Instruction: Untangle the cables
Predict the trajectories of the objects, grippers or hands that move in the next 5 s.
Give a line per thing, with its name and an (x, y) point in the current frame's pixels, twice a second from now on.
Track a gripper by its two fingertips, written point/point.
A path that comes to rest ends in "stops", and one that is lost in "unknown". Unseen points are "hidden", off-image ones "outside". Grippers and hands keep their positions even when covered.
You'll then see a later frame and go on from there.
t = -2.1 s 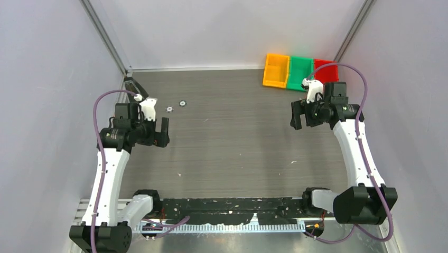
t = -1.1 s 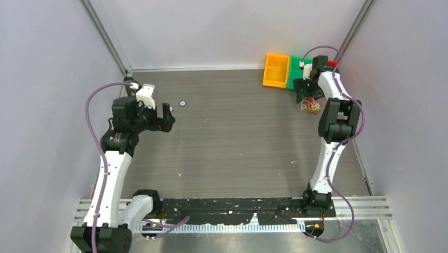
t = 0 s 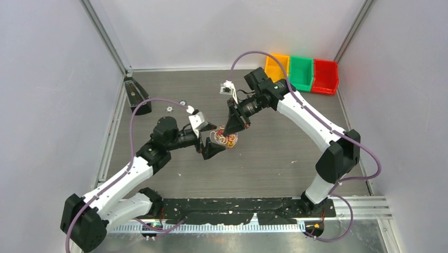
red cable: (224, 138) (218, 131) (198, 138) (198, 138) (198, 142) (192, 146) (191, 146) (201, 143) (219, 140) (237, 137) (236, 128)
red cable: (225, 138) (221, 130) (231, 119) (240, 125) (244, 133) (242, 147) (242, 147) (245, 147) (256, 145) (267, 142) (274, 143)
white cable: (222, 138) (218, 132) (202, 122) (203, 133) (202, 139) (196, 143) (196, 143) (198, 143) (199, 137) (201, 130) (209, 131)
yellow cable: (225, 139) (216, 134) (188, 140) (189, 141) (190, 144) (184, 153) (185, 151) (193, 144) (189, 136) (184, 127) (198, 131)
yellow cable: (227, 139) (222, 133) (251, 105) (255, 120) (253, 130) (237, 147) (238, 147) (240, 147) (245, 148) (250, 150) (252, 149)
robot's left gripper: (216, 127)/(225, 146) (213, 136)/(214, 137) (186, 141)/(188, 143) (173, 139)/(174, 141) (190, 142)/(191, 143) (184, 141)/(191, 151) (177, 146)/(181, 148) (188, 138)/(189, 138) (181, 132)/(182, 132) (147, 113)/(148, 113) (143, 123)/(143, 123)
robot's right gripper: (224, 134)/(224, 133) (227, 125)/(227, 125) (277, 97)/(277, 97) (300, 101)/(300, 101) (278, 118)/(282, 117) (251, 127)/(261, 119) (208, 138)/(217, 132) (198, 138)/(207, 133) (204, 144)/(204, 144) (239, 135)/(239, 135) (252, 123)/(252, 123)

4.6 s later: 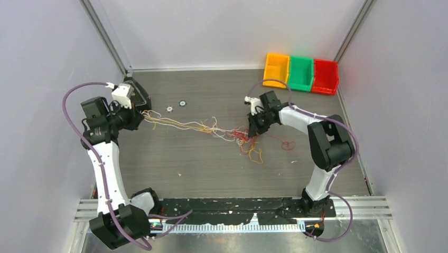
red cable: (242, 136) (233, 125) (226, 117) (223, 108) (227, 105) (226, 106) (231, 103) (229, 106) (228, 116) (226, 119) (224, 111)
white cable: (202, 129) (212, 132) (214, 136) (216, 134) (229, 126) (234, 124) stops
yellow cable: (183, 124) (204, 134) (212, 140) (212, 137) (220, 129) (225, 126) stops
yellow cable: (251, 150) (252, 148) (246, 148) (239, 144) (245, 135) (249, 131) stops
robot's left gripper: (143, 116)/(143, 116) (147, 126)/(156, 129) (197, 118)/(205, 134) (187, 120)/(187, 121) (161, 119)/(162, 119) (136, 109)/(137, 109) (169, 109)/(169, 109) (200, 116)/(201, 116) (222, 119)/(223, 120) (224, 121)/(225, 122) (213, 115)/(213, 115)
robot's right gripper: (249, 136)/(250, 136) (247, 120)/(247, 120) (220, 122)/(220, 121) (240, 103)/(240, 103) (261, 104)/(261, 104) (282, 102)/(282, 102) (268, 92)/(269, 92) (245, 99)/(245, 98) (227, 110)/(226, 109) stops

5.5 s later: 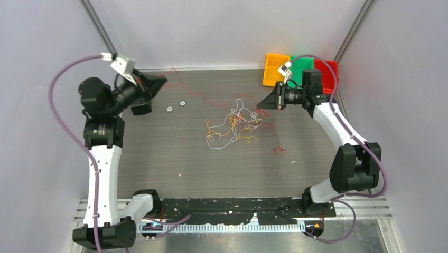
red cable: (223, 98) (197, 110) (189, 92) (183, 87) (187, 94) (194, 103) (216, 90) (244, 65) (264, 52) (297, 31) (333, 26)
yellow cable: (225, 126) (225, 126) (224, 127) (224, 127) (223, 126) (223, 125) (225, 122) (228, 116) stops
robot's left gripper: (166, 77)/(166, 77) (178, 61)/(179, 61) (166, 34)/(166, 35) (167, 26)/(167, 26) (167, 52)/(168, 53) (187, 113)/(188, 113) (183, 112)/(195, 121) (190, 104)/(200, 116) (203, 101)/(209, 116) (198, 98)/(207, 115) (197, 105)/(206, 120)
robot's right gripper: (257, 106)/(258, 106) (255, 109)/(263, 108) (224, 128)/(231, 117) (189, 133)/(195, 121) (184, 108)/(184, 108) (191, 101)/(191, 101) (229, 63)/(229, 63) (251, 40)/(251, 39) (257, 33)/(257, 33) outside outside

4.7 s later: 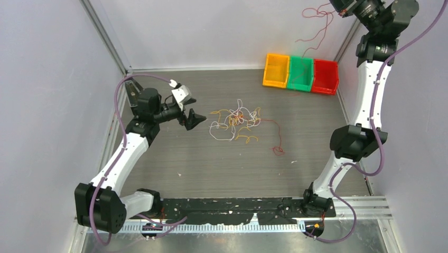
red cable: (317, 24) (348, 28) (353, 30) (355, 32) (358, 28) (363, 23) (360, 25) (352, 29) (340, 44) (329, 67) (325, 76)
robot's left gripper: (197, 101)/(206, 117) (197, 106)/(206, 121) (197, 108)/(206, 123) (197, 109)/(206, 123) (196, 110)/(206, 124) (196, 110)/(206, 124) (196, 110)/(206, 124) (195, 111)/(205, 124) (195, 112)/(204, 125) stops
robot's right gripper: outside outside (359, 1)/(359, 1) outside outside outside outside outside (343, 21)/(344, 21) (329, 49)/(329, 49) (322, 71)/(324, 71)

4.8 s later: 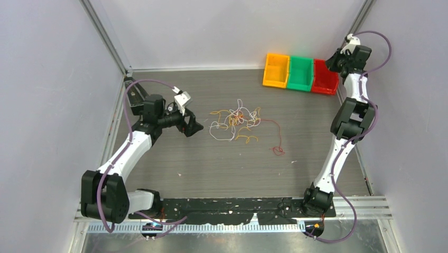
red cable: (272, 135) (272, 135) (272, 135) (272, 135) (272, 135) (274, 135) (285, 134) (301, 127) (315, 117) (296, 106) (280, 107)
white cable: (236, 120) (236, 120) (236, 120) (236, 120) (236, 120) (234, 121) (216, 126) (212, 129) (208, 133) stops
yellow cable: (227, 118) (227, 118) (227, 118) (227, 118) (227, 118) (227, 118) (213, 121) (203, 125) (196, 128) (199, 129) (202, 131)
robot's left gripper: (193, 114)/(203, 127) (192, 115)/(203, 128) (191, 114)/(202, 128) (212, 110)/(223, 120) (216, 114)/(231, 119) (221, 122)/(234, 129) (198, 128)/(198, 128) (183, 130)/(183, 130) (173, 134)/(174, 134) (185, 132)/(185, 132) (200, 132)/(200, 132)
robot's right gripper: (325, 63)/(326, 63) (316, 74)/(329, 75) (311, 88)/(326, 85) (274, 125)/(285, 118) (275, 127)/(281, 123) (278, 127)/(278, 126) (308, 131)/(309, 131) (339, 124)/(340, 124) (360, 109)/(361, 108) (325, 80)/(325, 80) (285, 101)/(285, 101)

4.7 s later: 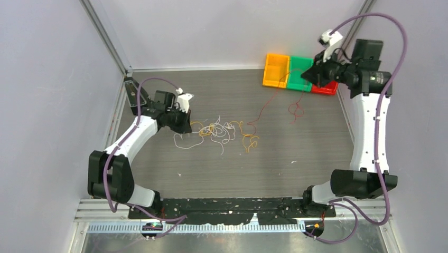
red cable: (281, 101) (278, 113) (274, 125) (273, 131) (273, 125) (273, 119) (271, 113) (270, 113) (271, 104) (265, 111) (257, 125)
robot's left gripper: (191, 131)/(192, 131) (200, 131)/(201, 132) (216, 123)/(220, 137) (243, 142)/(238, 157) (253, 152)/(249, 165) (259, 145)/(256, 158) (253, 150)/(252, 160) (249, 131)/(251, 142) (262, 127)/(262, 128) (252, 122)/(253, 122) (258, 121)/(258, 122)
robot's right gripper: (302, 76)/(303, 75) (288, 112)/(289, 112) (288, 111)/(289, 111) (288, 110)/(288, 110) (283, 106)/(284, 106) (283, 96)/(283, 96) (284, 88)/(284, 88) (283, 86)/(284, 85) (286, 83)/(287, 82) (284, 92)/(284, 92) (260, 109)/(260, 109)

